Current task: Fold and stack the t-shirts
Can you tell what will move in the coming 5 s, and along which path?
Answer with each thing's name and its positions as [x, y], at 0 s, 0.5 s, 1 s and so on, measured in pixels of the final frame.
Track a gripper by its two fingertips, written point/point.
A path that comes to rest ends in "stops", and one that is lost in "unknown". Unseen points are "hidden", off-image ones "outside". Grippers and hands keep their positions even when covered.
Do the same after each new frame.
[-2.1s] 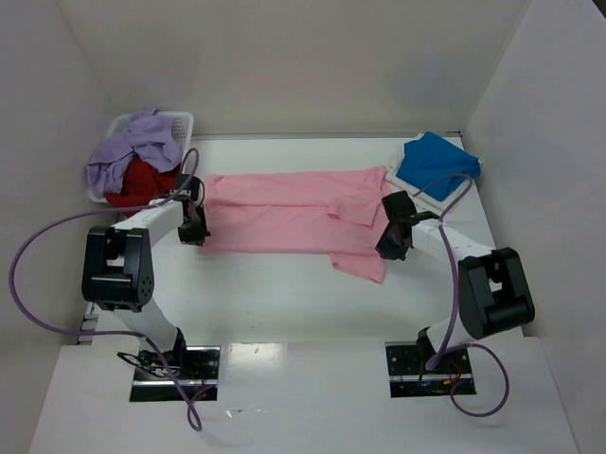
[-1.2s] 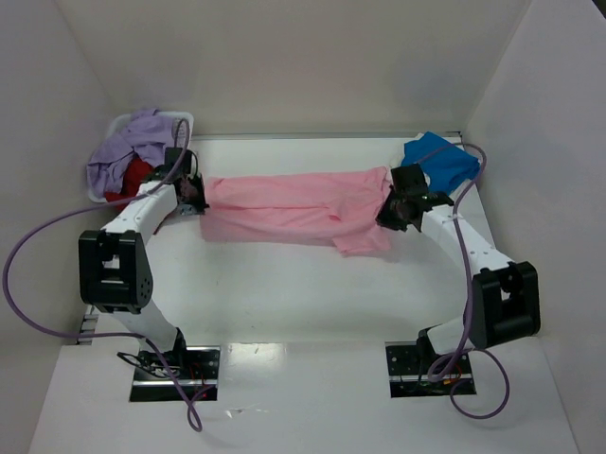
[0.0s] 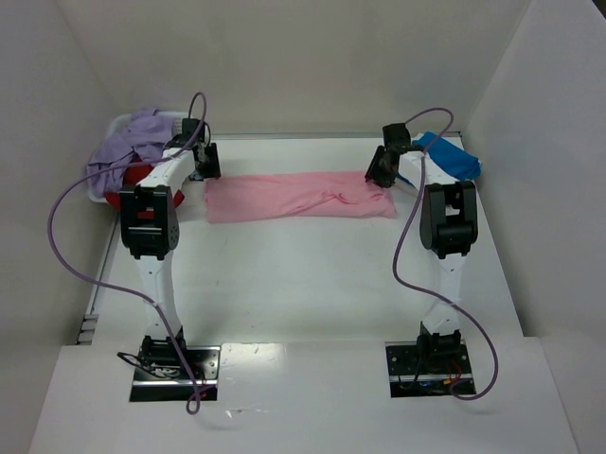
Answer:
pink t-shirt: [299, 196] [299, 196] [299, 196] [299, 196] [299, 196] [299, 196] [299, 197] [297, 200] [298, 219] [306, 243] [304, 252]
robot's left gripper: [202, 180]/[217, 177] [229, 165]/[253, 164] [247, 207]/[270, 207] [231, 213]/[254, 213] [217, 213]/[241, 213] [228, 182]/[252, 189] [238, 183]/[255, 201] [235, 192]/[251, 210] [248, 223]/[263, 241] [269, 269]/[288, 285] [295, 299]/[316, 315]
robot's right gripper: [368, 180]/[377, 185] [363, 160]/[379, 167] [339, 192]/[354, 196] [346, 200]/[357, 203] [355, 203]/[366, 207] [349, 177]/[362, 181] [355, 185]/[366, 190] [353, 197]/[363, 201] [349, 190]/[359, 194] [338, 183]/[348, 187] [305, 184]/[315, 187]

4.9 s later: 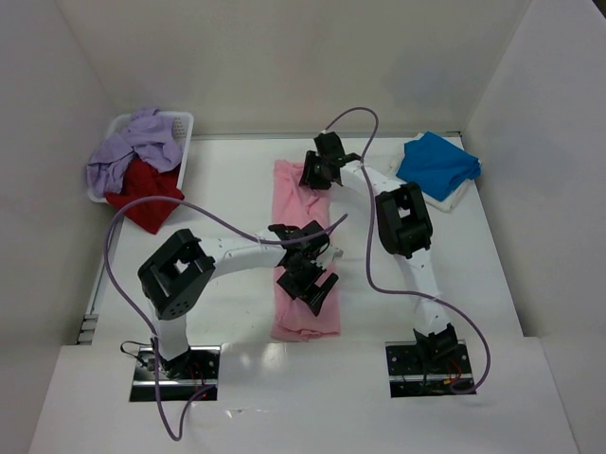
pink t-shirt: [304, 252] [304, 252] [304, 252] [304, 252] [304, 252] [304, 252] [304, 252] [304, 252] [303, 242] [301, 232] [300, 221]
robot's left gripper: [296, 298]/[317, 314] [292, 248]/[321, 261] [261, 263]/[291, 266] [262, 310]/[290, 313] [269, 332]/[296, 333] [267, 325]/[294, 324] [268, 325]/[295, 323] [273, 326]/[293, 325] [284, 330]/[286, 329] [293, 313]/[293, 313] [275, 257]/[275, 257]
robot's right gripper: [301, 184]/[311, 187] [303, 160]/[328, 165] [328, 184]/[355, 191] [315, 266]/[343, 269] [331, 300]/[356, 307] [331, 314]/[352, 321] [325, 323]/[345, 328] [329, 324]/[340, 327] [334, 326]/[334, 326] [323, 299]/[323, 299] [330, 244]/[330, 244]

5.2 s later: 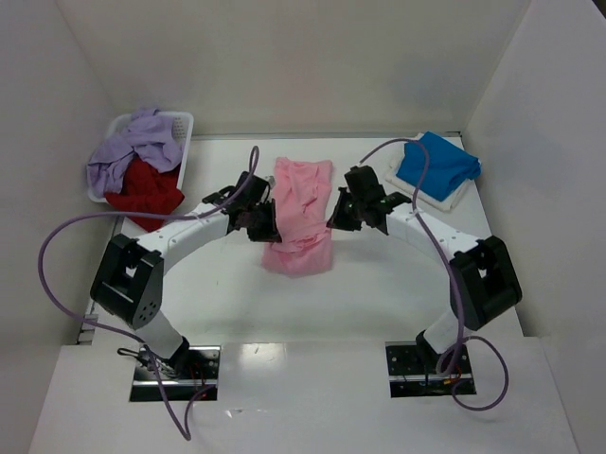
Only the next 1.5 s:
robot's left gripper: [279, 239]/[279, 239] [275, 223]/[275, 223] [258, 213]/[280, 210] [265, 203]/[284, 203]
robot's right gripper: [329, 223]/[329, 223] [322, 214]/[322, 214] [321, 199]/[337, 203] [320, 188]/[324, 189]

